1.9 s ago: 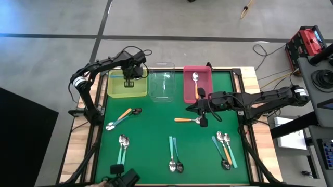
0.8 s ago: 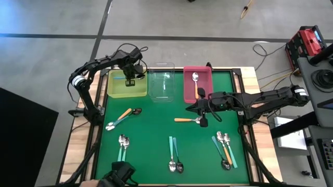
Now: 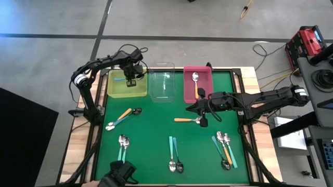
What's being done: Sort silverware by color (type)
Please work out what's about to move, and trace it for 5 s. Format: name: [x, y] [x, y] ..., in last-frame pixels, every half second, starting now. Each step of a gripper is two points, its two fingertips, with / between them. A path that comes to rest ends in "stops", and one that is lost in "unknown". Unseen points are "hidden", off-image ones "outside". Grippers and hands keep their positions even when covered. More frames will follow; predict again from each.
robot's right gripper: [186, 110]/[186, 110] [186, 110]/[186, 110] [186, 110]/[186, 110] [186, 110]/[186, 110] [186, 110]/[186, 110] [186, 110]/[186, 110] [186, 110]/[186, 110] [186, 110]/[186, 110] [183, 110]/[183, 110] [181, 105]/[181, 105] [181, 97]/[181, 97]

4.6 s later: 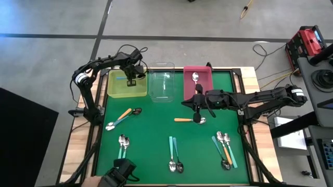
robot's left gripper: [133, 78]/[133, 78] [133, 79]/[133, 79] [133, 79]/[133, 79] [132, 81]/[132, 81] [132, 80]/[132, 80] [132, 77]/[132, 80] [134, 74]/[135, 76] [141, 74]/[142, 77] [139, 77]/[140, 80] stops
robot's right gripper: [181, 103]/[181, 103] [181, 96]/[181, 96] [181, 94]/[181, 94] [181, 94]/[181, 94] [181, 94]/[181, 94] [181, 94]/[181, 94] [181, 94]/[181, 94] [180, 97]/[180, 97] [179, 99]/[179, 99] [173, 104]/[173, 104] [174, 111]/[174, 111]

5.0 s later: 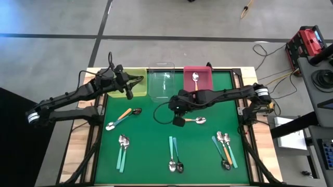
robot's left gripper: [139, 77]/[140, 80] [139, 77]/[140, 80] [139, 77]/[140, 80] [142, 80]/[143, 83] [140, 98]/[141, 101] [130, 108]/[130, 110] [125, 114]/[126, 116] [127, 114]/[128, 117] [129, 113]/[130, 116] stops
robot's right gripper: [174, 111]/[174, 111] [181, 117]/[181, 117] [182, 117]/[182, 117] [180, 116]/[180, 116] stops

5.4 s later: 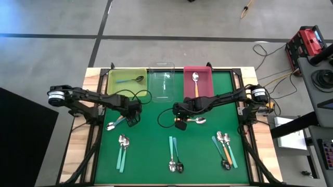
black spoon with blue handle: [129, 116] [129, 116] [129, 115] [135, 109] [135, 114] [136, 118] [139, 118] [139, 118] [143, 121] [145, 121] [149, 118]
robot's left gripper: [130, 113]/[132, 117] [131, 115]/[131, 115] [132, 114]/[132, 114] [139, 110]/[139, 110] [146, 114]/[146, 114] [145, 122]/[145, 122] [147, 123]/[147, 123] [147, 123]/[147, 123] [150, 127]/[150, 127] [153, 127]/[153, 127] [155, 124]/[153, 126]
robot's right gripper: [179, 116]/[179, 116] [179, 116]/[179, 116] [179, 116]/[179, 116] [176, 113]/[176, 113] [161, 111]/[161, 111] [157, 110]/[157, 110] [154, 113]/[154, 108] [151, 121]/[149, 111] [150, 127]/[146, 119] [149, 124]/[148, 123] [149, 124]/[149, 124]

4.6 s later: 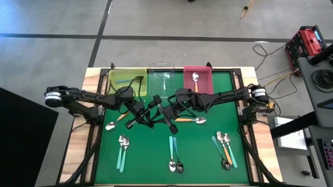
black spoon with blue handle: [146, 122] [149, 117] [153, 113] [156, 104] [158, 93] [159, 87] [159, 86] [159, 86] stops
robot's left gripper: [153, 127]/[153, 127] [156, 123]/[152, 126] [155, 106]/[152, 111] [149, 91]/[149, 97] [150, 88]/[151, 93] [157, 85]/[159, 90] [159, 87]/[160, 88] [159, 87]/[159, 87] [160, 83]/[161, 86] [161, 85]/[161, 85] [161, 88]/[161, 88]
robot's right gripper: [149, 124]/[148, 123] [149, 124]/[149, 124] [151, 114]/[151, 114] [155, 95]/[155, 95] [162, 80]/[162, 80] [162, 79]/[162, 79] [163, 77]/[163, 77] [162, 77]/[162, 77] [162, 78]/[162, 78] stops

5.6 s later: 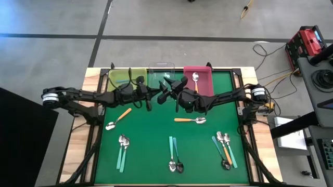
black spoon with blue handle: [156, 90] [142, 86] [131, 83] [128, 84] [127, 85] [127, 84] [128, 85] stops
robot's left gripper: [160, 90]/[160, 90] [150, 84]/[150, 84] [138, 82]/[138, 82] [131, 84]/[131, 84] [131, 85]/[131, 85] [130, 85]/[130, 85] [132, 85]/[132, 85] [133, 85]/[133, 85] stops
robot's right gripper: [160, 80]/[164, 77] [164, 78]/[168, 74] [173, 77]/[176, 73] [179, 79]/[182, 75] [178, 89]/[180, 85] [180, 85]/[181, 81] stops

